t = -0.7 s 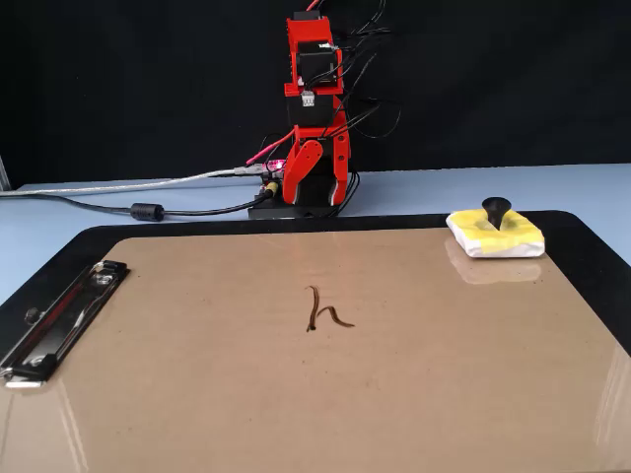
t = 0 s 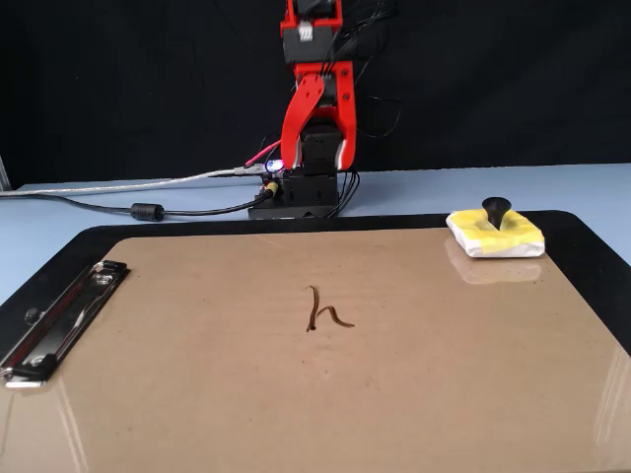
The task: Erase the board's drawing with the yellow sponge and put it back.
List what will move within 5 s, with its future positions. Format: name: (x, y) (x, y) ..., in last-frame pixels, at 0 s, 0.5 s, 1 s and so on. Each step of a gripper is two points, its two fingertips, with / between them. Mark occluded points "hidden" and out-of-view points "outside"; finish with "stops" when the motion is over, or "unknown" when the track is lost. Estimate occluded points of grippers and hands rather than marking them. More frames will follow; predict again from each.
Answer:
yellow sponge with black knob: (495, 233) (495, 233) (496, 234) (491, 229) (466, 200) (433, 193) (387, 220) (340, 247) (318, 271) (337, 301) (340, 294)
red robot gripper: (288, 168)/(341, 169) (360, 192)/(404, 186) (432, 217)/(466, 203) (486, 230)/(512, 211) (463, 198)/(488, 184) (429, 190)/(454, 180) (377, 218)/(404, 212) (326, 246)/(354, 244) (303, 272)/(330, 272) (326, 306)/(350, 305) (329, 301)/(353, 300)

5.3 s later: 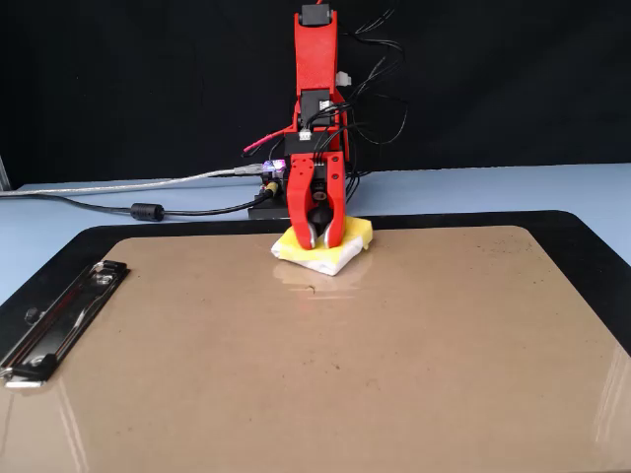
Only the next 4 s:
yellow sponge with black knob: (322, 243) (315, 250) (343, 233) (429, 214) (508, 228) (513, 239) stops
red robot gripper: (310, 247)/(330, 246) (301, 253)/(320, 253) (335, 234)/(358, 230) (438, 207)/(461, 196) (513, 197)/(533, 182) (416, 146)/(454, 134) (294, 182)/(339, 185) (293, 190)/(337, 194) (291, 198)/(335, 203)

